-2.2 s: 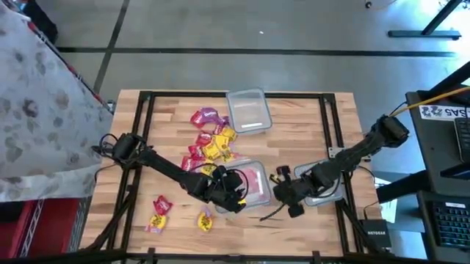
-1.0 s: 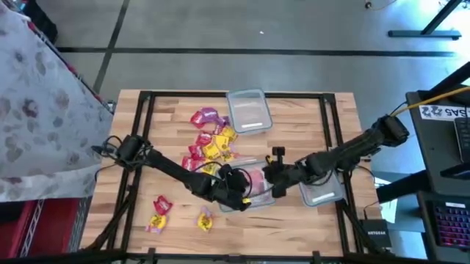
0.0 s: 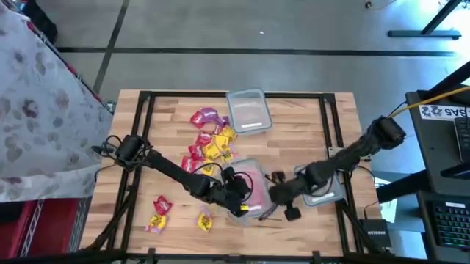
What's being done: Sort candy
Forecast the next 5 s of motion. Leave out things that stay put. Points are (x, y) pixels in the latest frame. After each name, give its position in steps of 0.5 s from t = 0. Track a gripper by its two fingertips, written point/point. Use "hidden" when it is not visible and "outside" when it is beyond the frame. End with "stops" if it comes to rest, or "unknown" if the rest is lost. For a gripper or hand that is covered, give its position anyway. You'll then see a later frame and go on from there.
clear container with pink candy: (247, 189) (246, 186) (245, 187) (246, 188) (246, 188) (246, 190) (246, 191) (248, 199) (252, 200) (254, 193) (257, 177)
yellow candy: (208, 169) (208, 169) (209, 166) (209, 166) (209, 166) (208, 167) (207, 168) (207, 168) (207, 168) (205, 170) (201, 177)
left gripper: (243, 201)/(241, 179) (244, 199)/(242, 177) (245, 199)/(243, 177) (247, 199)/(245, 177) (247, 200)/(245, 178) (247, 203)/(245, 181) (247, 203)/(245, 181) (244, 210)/(246, 188) (243, 210)/(246, 188) (246, 204)/(249, 184) (252, 189)/(256, 173)
right gripper: (270, 198)/(267, 181) (269, 198)/(267, 183) (265, 197)/(263, 183) (267, 189)/(266, 177) (267, 175)/(266, 162) (265, 174)/(264, 162) (265, 174)/(263, 163) (270, 187)/(266, 172) (279, 194)/(273, 178) (281, 188)/(277, 176) (282, 190)/(276, 179)

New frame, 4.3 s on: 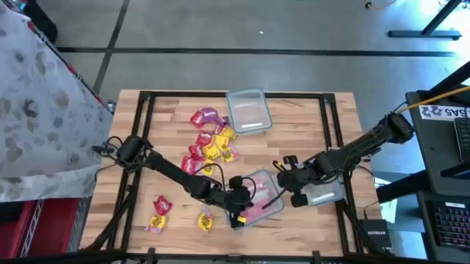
clear container with pink candy: (253, 199) (256, 184) (259, 168) (262, 160) (265, 158) (280, 147) (295, 137) (299, 129) (302, 122) stops
empty clear lidded container: (248, 111) (248, 111) (248, 111) (250, 111) (253, 112) (253, 112) (252, 112) (250, 113) (247, 114) (247, 133) (227, 144)
yellow candy: (207, 168) (203, 174) (199, 181) stops
left gripper: (243, 210)/(246, 188) (249, 195)/(253, 177) (255, 180)/(260, 167) (258, 173)/(264, 162) (258, 170)/(265, 161) (248, 181)/(255, 171) (238, 192)/(245, 181) (234, 195)/(242, 185) (230, 200)/(238, 190) (227, 199)/(236, 189) (224, 196)/(233, 182)
right gripper: (281, 188)/(278, 175) (282, 190)/(276, 178) (282, 191)/(275, 181) (276, 187)/(271, 176) (267, 178)/(265, 165) (275, 165)/(273, 152) (283, 153)/(281, 139) (274, 139)/(272, 128) (264, 128)/(261, 121) (253, 144)/(252, 140) (245, 152)/(245, 147)

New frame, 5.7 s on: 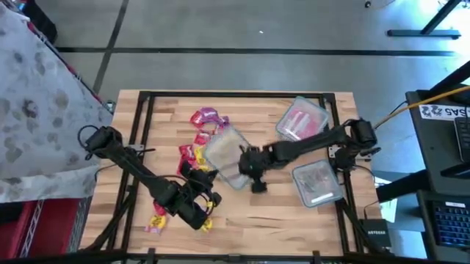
empty clear lidded container: (231, 157) (262, 183) (263, 184) (263, 184) (260, 188) (243, 190) (240, 191) stops
left gripper: (214, 186)/(218, 171) (216, 188)/(222, 175) (226, 190)/(234, 180) (236, 192)/(245, 185) (241, 194)/(250, 188) (245, 194)/(244, 184) (251, 191)/(236, 176) stops
right gripper: (242, 165)/(242, 161) (256, 190)/(250, 180) (259, 193)/(255, 182) (263, 196)/(260, 183) (262, 198)/(259, 185) (261, 201)/(258, 190) (274, 203)/(271, 190) (268, 198)/(267, 185) (266, 197)/(265, 186) (269, 205)/(266, 193) (271, 201)/(269, 188)

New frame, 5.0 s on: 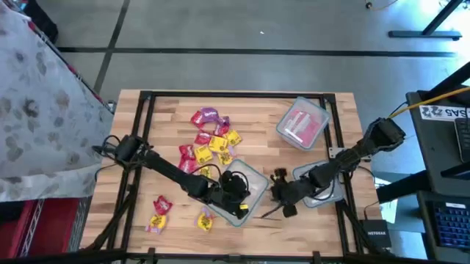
empty clear lidded container: (238, 193) (238, 194) (239, 195) (239, 196) (241, 178) (240, 177) (240, 179) (244, 182) (249, 184) (247, 184) (245, 183)
right gripper: (271, 201)/(269, 188) (276, 200)/(274, 185) (277, 197)/(275, 181) (272, 189)/(269, 176) (274, 213)/(269, 203) (271, 197)/(269, 186) (264, 188)/(263, 176) (266, 197)/(264, 183) (275, 209)/(272, 195) (279, 220)/(275, 210) (276, 224)/(272, 214)

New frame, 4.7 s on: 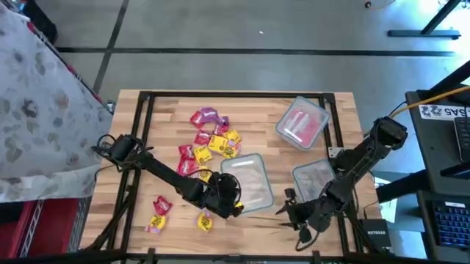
empty clear lidded container: (247, 184) (243, 182) (242, 180) (242, 180) (243, 180) (243, 180) (244, 178) (244, 178) (244, 180) (244, 181) (241, 170)
left gripper: (239, 194)/(232, 180) (243, 196)/(236, 181) (247, 196)/(240, 180) (250, 195)/(242, 179) (250, 195)/(242, 180) (251, 194)/(243, 178) (253, 192)/(244, 177) (252, 193)/(244, 177) (252, 194)/(243, 178) (252, 195)/(243, 180) (250, 189)/(241, 175)
right gripper: (280, 224)/(275, 214) (273, 223)/(270, 213) (266, 216)/(266, 207) (260, 211)/(263, 201) (260, 217)/(261, 206) (261, 215)/(263, 206) (260, 209)/(264, 200) (263, 205)/(267, 195) (268, 199)/(268, 187) (272, 192)/(270, 178) (265, 204)/(262, 191)

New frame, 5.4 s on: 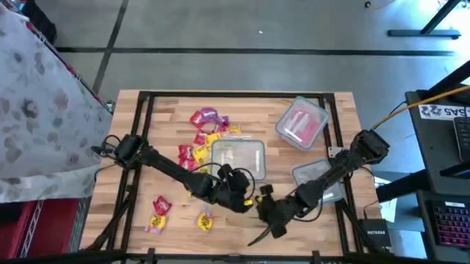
empty clear lidded container: (238, 161) (240, 160) (246, 162) (246, 171) (246, 181) (245, 190) (248, 193) (251, 191) (250, 188) (251, 186) (253, 184)
left gripper: (248, 183)/(239, 172) (248, 169)/(243, 154) (253, 170)/(248, 155) (250, 180)/(247, 165) (248, 191)/(246, 175) (246, 201)/(245, 185) (246, 202)/(245, 185) (248, 199)/(245, 183) (255, 197)/(250, 180) (257, 194)/(252, 178) (259, 191)/(253, 176)
right gripper: (259, 214)/(256, 202) (260, 197)/(260, 187) (259, 194)/(261, 186) (264, 190)/(265, 180) (269, 187)/(269, 175) (274, 183)/(272, 169) (280, 197)/(278, 185) (285, 217)/(283, 207) (275, 213)/(278, 204) (274, 211)/(278, 202) (273, 209)/(278, 200)

